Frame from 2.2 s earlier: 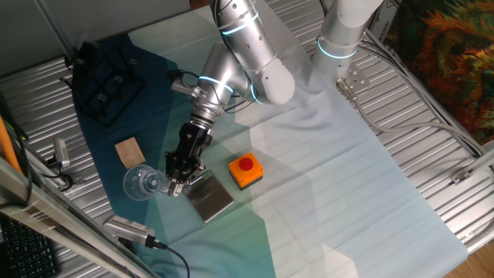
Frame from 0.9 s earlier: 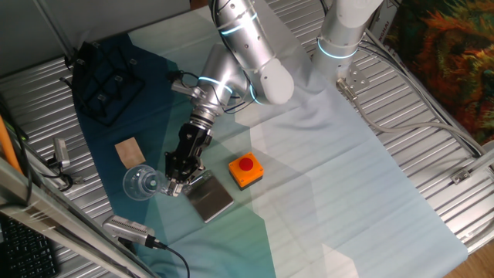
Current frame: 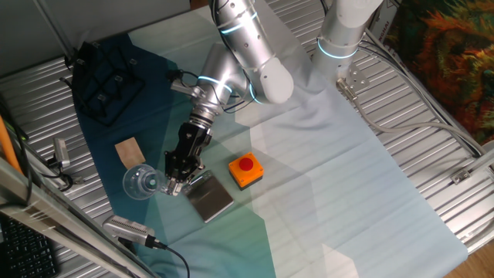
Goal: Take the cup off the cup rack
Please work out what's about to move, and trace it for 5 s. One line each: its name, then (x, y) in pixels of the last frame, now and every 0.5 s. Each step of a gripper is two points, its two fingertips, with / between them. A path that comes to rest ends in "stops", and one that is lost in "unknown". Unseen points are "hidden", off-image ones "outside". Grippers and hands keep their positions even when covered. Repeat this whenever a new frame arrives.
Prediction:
gripper: (175, 196)/(172, 194) (176, 196)/(171, 193) (176, 195)/(171, 193) (178, 193)/(172, 191) (180, 190)/(175, 188) (183, 187)/(177, 185) (189, 180)/(184, 178) (199, 172)/(194, 170) (207, 169)/(202, 166) (216, 156)/(211, 153) (217, 142)/(213, 138)

